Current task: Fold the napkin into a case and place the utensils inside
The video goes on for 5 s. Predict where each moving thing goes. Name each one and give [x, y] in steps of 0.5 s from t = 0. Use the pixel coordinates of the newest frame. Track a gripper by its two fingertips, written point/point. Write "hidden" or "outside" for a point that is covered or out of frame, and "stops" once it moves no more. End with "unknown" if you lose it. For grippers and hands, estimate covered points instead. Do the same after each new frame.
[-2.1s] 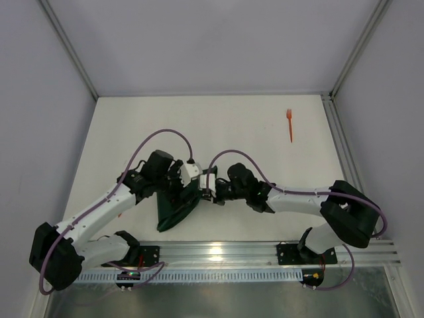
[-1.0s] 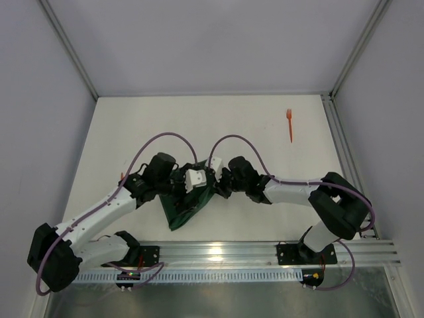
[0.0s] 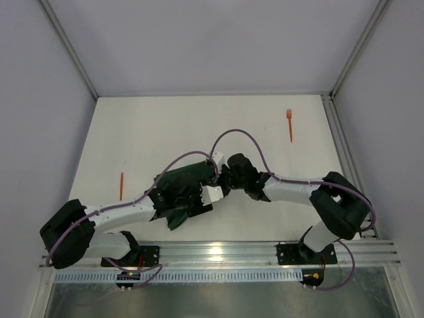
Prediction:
dark green napkin: [184, 191] [183, 190] [183, 188] [183, 186] [184, 185] [190, 190] [195, 201] [196, 212] [201, 215] [196, 188] [191, 174]
robot's left gripper: [200, 193]/[204, 207] [195, 193]/[197, 200] [184, 201]/[185, 206] [171, 210]/[171, 212] [167, 210]/[167, 210] [162, 199]/[162, 199] [162, 190]/[162, 190] [164, 193]/[164, 193] [168, 198]/[168, 198] [178, 161]/[178, 161] [181, 148]/[181, 148]
robot's right gripper: [208, 189]/[208, 189] [208, 187]/[208, 187] [209, 188]/[209, 188] [210, 189]/[210, 189] [211, 191]/[211, 191] [214, 186]/[214, 186] [219, 190]/[219, 190] [221, 210]/[221, 210] [221, 209]/[221, 209] [225, 172]/[225, 172] [224, 162]/[224, 162]

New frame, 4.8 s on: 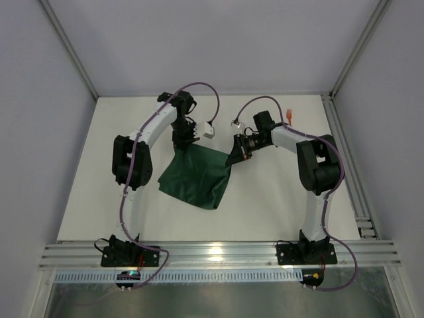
dark green napkin: [197, 176] [184, 172] [186, 175] [190, 175] [194, 177] [193, 183] [193, 186] [194, 187] [195, 187] stops
robot's left gripper: [184, 150]/[184, 150] [167, 150]/[167, 150] [173, 142]/[174, 145] [183, 142]/[189, 157] [188, 186]/[188, 203] [184, 199]/[184, 217] [181, 215]/[179, 232] [180, 213]/[178, 231] [179, 190]/[181, 208] [148, 173]/[157, 177] [149, 175]/[159, 178]
robot's right gripper: [226, 165]/[226, 165] [211, 159]/[211, 159] [215, 167]/[215, 167] [223, 173]/[223, 173] [224, 180]/[224, 180] [222, 196]/[222, 196] [222, 199]/[223, 199] [228, 200]/[237, 203] [227, 180]/[234, 179] [224, 187]/[229, 186] [227, 193]/[227, 193]

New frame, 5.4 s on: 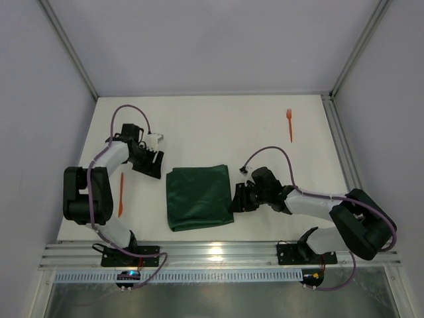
robot's left gripper: [150, 174]/[161, 177] [160, 176]/[168, 178] [168, 176]/[171, 178] [170, 178]/[170, 178] [175, 177]/[175, 177] [175, 176]/[175, 176] [172, 175]/[172, 175] [175, 172]/[176, 172] [170, 167]/[178, 172] [166, 169]/[174, 176] [176, 209]/[179, 221]
robot's right gripper: [229, 210]/[234, 209] [224, 160]/[226, 160] [222, 164]/[225, 163] [222, 166]/[223, 166] [222, 168]/[226, 167] [230, 164]/[233, 164] [229, 169]/[230, 169] [226, 164]/[226, 164] [228, 158]/[232, 157] [225, 163]/[230, 162] [227, 164]/[227, 164]

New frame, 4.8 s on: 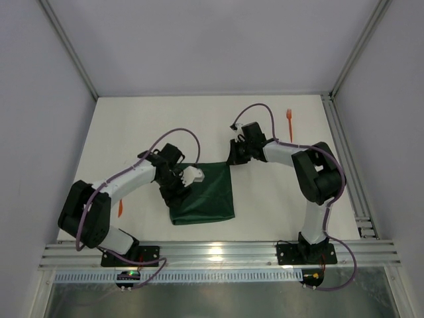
robot's left gripper: [174, 198]/[178, 208] [178, 214]/[179, 226] [178, 215]/[178, 225] [174, 214]/[173, 229] [176, 217]/[175, 228] [179, 219]/[179, 220] [177, 220]/[177, 220] [176, 222]/[176, 222] [176, 222]/[176, 224] [176, 217]/[174, 232] [173, 214]/[172, 233]
robot's right gripper: [227, 164]/[227, 164] [228, 166]/[228, 166] [229, 165]/[230, 165] [230, 165]/[237, 163] [234, 167]/[239, 164] [233, 192]/[235, 182] [236, 223]/[233, 210] [231, 220]/[227, 211] [230, 216]/[230, 216] [231, 215]/[231, 215] [231, 223]/[231, 220]

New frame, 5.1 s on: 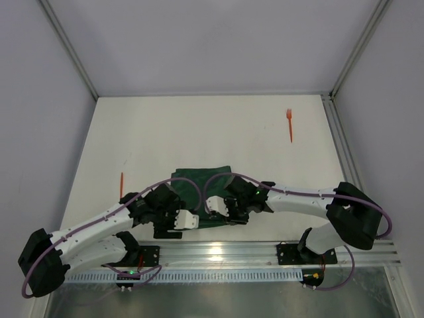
dark green napkin: [201, 197] [202, 198] [203, 198] [206, 193] [210, 187] stops
robot's left gripper: [173, 216]/[171, 235] [176, 221]/[173, 238] [178, 224]/[173, 240] [178, 217]/[175, 230] [183, 201]/[179, 216] [185, 206]/[181, 222] [187, 213]/[186, 216] [185, 214]/[185, 214] [186, 209]/[186, 209] stops
robot's right gripper: [231, 225]/[230, 219] [227, 193]/[232, 184] [229, 168]/[236, 167] [231, 169]/[232, 169] [234, 158]/[237, 159] [237, 158]/[244, 160] [225, 170]/[226, 170] [218, 192]/[218, 192] [219, 194]/[219, 194] [215, 193]/[219, 184] [217, 214]/[222, 196]

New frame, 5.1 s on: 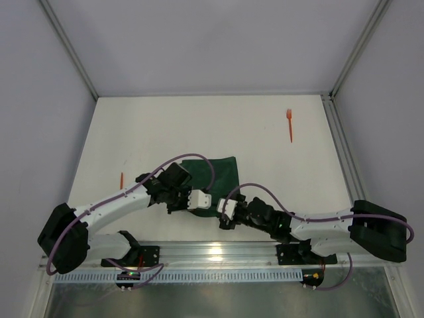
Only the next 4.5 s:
robot's left gripper: [185, 209]/[185, 209] [185, 207]/[185, 207] [184, 207]/[184, 207] [184, 213]/[184, 213] [184, 211]/[184, 211] [185, 212]/[185, 212] [185, 211]/[185, 211] [184, 211]/[184, 211] [180, 204]/[181, 215] [175, 200]/[178, 215]
robot's right gripper: [216, 215]/[222, 196] [209, 222]/[214, 202] [206, 229]/[211, 208] [207, 227]/[214, 207] [210, 232]/[215, 212] [197, 230]/[203, 210] [196, 217]/[200, 207] [200, 214]/[200, 214] stops

